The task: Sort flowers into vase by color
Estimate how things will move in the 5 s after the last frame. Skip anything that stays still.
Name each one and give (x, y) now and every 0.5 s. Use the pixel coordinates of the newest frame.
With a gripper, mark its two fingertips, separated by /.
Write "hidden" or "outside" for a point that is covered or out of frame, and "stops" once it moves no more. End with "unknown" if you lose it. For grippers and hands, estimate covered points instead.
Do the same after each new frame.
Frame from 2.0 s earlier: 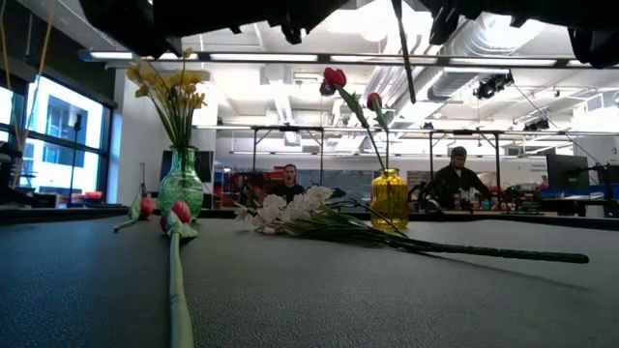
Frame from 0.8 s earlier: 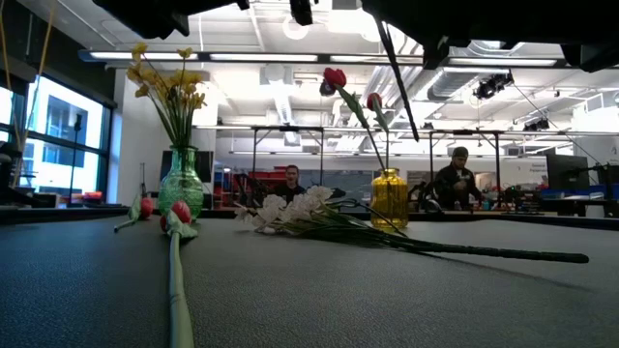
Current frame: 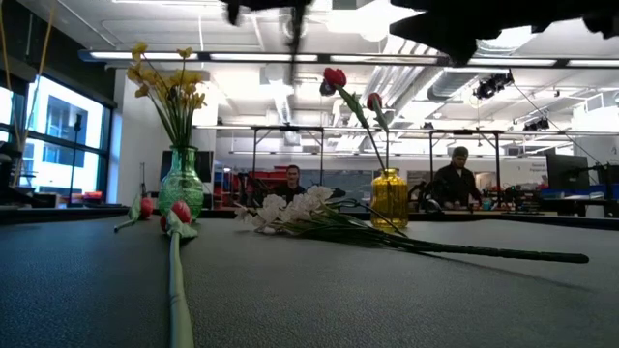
white flower bunch: (297, 19) (205, 24) (193, 59) (190, 84) (184, 92) (178, 96) (176, 99) (174, 102) (174, 106) (173, 109) (173, 112)
left gripper: outside outside (204, 45)/(195, 45) (201, 65)/(191, 64) (196, 67)/(183, 65) (190, 61)/(167, 60) (188, 61)/(161, 63) (183, 66)/(160, 68) (178, 70)/(157, 72) (166, 73)/(151, 74) (164, 81)/(155, 80)
right gripper: (391, 2)/(390, 30) (374, 28)/(378, 50) (372, 25)/(377, 48) stops

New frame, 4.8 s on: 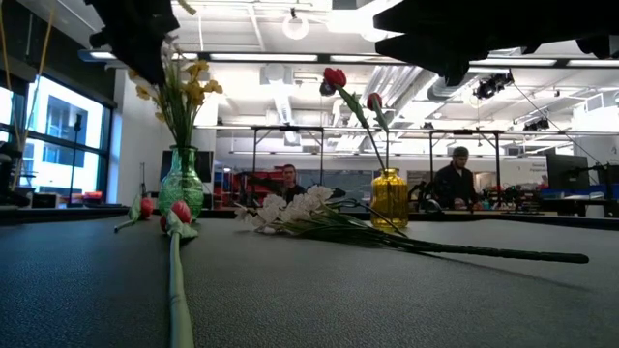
green glass vase: (181, 188) (186, 188) (191, 188) (195, 189) stops
left gripper: (163, 84)/(155, 83) (166, 75)/(156, 76) (168, 67)/(157, 69) (170, 58)/(158, 62) (173, 24)/(163, 34) outside outside outside outside (142, 218)/(110, 216) (130, 209)/(110, 208)
right gripper: (373, 21)/(375, 46) (373, 21)/(375, 47) (373, 20)/(375, 47) (373, 19)/(374, 47) (375, 34)/(376, 60) (378, 59)/(379, 84) (383, 84)/(381, 109) stops

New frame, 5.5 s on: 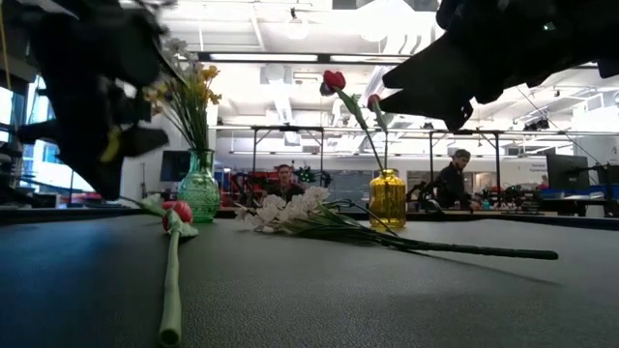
red tulip: (121, 199) (164, 130) (237, 14) (198, 29) (235, 21) (255, 21) (277, 20) hidden (394, 53) (398, 63) (393, 87)
left gripper: (117, 199)/(110, 199) (93, 126)/(87, 128) (193, 28)/(190, 34) (219, 3)/(215, 8) (242, 0)/(238, 2) (264, 0)/(259, 2) (292, 0)/(286, 3) (294, 91)/(291, 95) (284, 119)/(281, 126) (286, 115)/(283, 122) (286, 113)/(282, 122)
right gripper: (382, 80)/(379, 105) (430, 42)/(399, 86) (360, 0)/(363, 7) (324, 0)/(318, 15) (314, 0)/(315, 5) outside outside outside (388, 55)/(393, 59) (392, 69)/(397, 72) (385, 86)/(391, 90)

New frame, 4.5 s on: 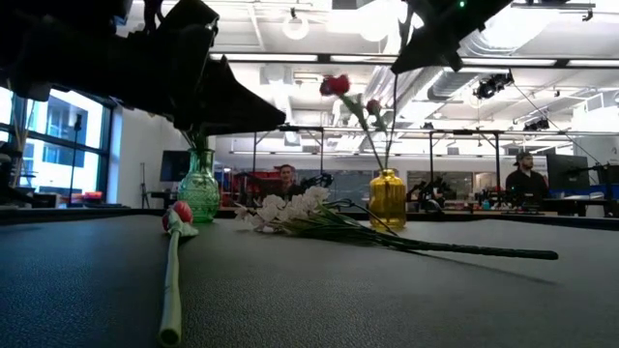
white flower bunch: (363, 228) (363, 228) (363, 228) (363, 228) (363, 228) (364, 228) (370, 141) (377, 53) (408, 19) (387, 27) (394, 31)
red tulip: (398, 63) (393, 87) (390, 107) (377, 137) stops
left gripper: (286, 115)/(283, 122) (286, 113)/(282, 122) (290, 66)/(283, 85) (301, 32)/(292, 53) (279, 76)/(276, 80) (212, 115)/(204, 127) (207, 105)/(202, 118) (202, 95)/(200, 110) (333, 12)/(331, 39) (375, 0)/(368, 4) (369, 0)/(362, 3)
right gripper: (392, 69)/(397, 72) (385, 86)/(391, 90) (385, 105)/(392, 109) (388, 104)/(400, 109) (399, 95)/(411, 106) (342, 232)/(363, 232) (358, 147)/(372, 151) (373, 63)/(382, 71) outside outside outside

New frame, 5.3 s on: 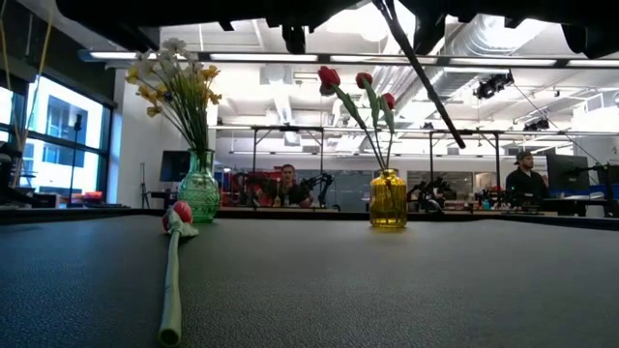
white flower bunch: (399, 34) (399, 38) (404, 45) (385, 86) (378, 86) (251, 28) (216, 38) (200, 59) (206, 76) (212, 90) (216, 94)
left gripper: (366, 0)/(358, 2) (369, 0)/(362, 3) (376, 3)/(369, 9) (381, 35)/(376, 42) (375, 19)/(371, 28) outside outside (213, 42)/(206, 41) (215, 68)/(207, 68) (222, 78)/(208, 78) (220, 58)/(204, 59)
right gripper: outside (382, 0)/(387, 2) (376, 0)/(382, 4) (373, 4)/(378, 16) outside (440, 0)/(445, 1) (433, 0)/(436, 3) (426, 0)/(427, 6) (426, 0)/(427, 6) (427, 0)/(427, 6) (418, 2)/(418, 9)

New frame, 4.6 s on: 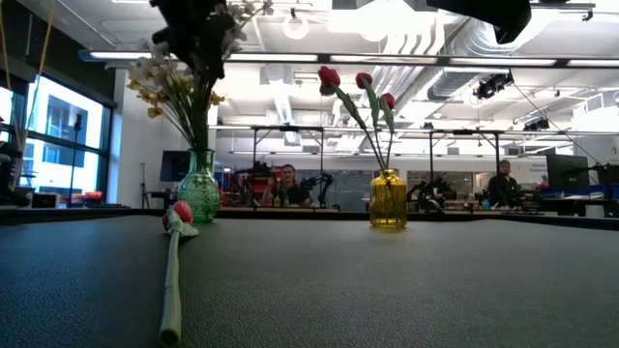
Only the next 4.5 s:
white flower bunch: (213, 92) (217, 94) (221, 98) (219, 97) (214, 99) (217, 104) (222, 106) (227, 108) stops
left gripper: (223, 77)/(208, 77) (219, 55)/(203, 57) (219, 64)/(209, 64) (217, 73)/(210, 73) (211, 82)/(204, 83) (208, 84)/(201, 85) outside outside (225, 60)/(220, 61) (236, 81)/(230, 82)
right gripper: (427, 0)/(427, 6) (416, 3)/(417, 9) (411, 4)/(412, 11) (412, 6)/(413, 13) (414, 12)/(416, 20) stops

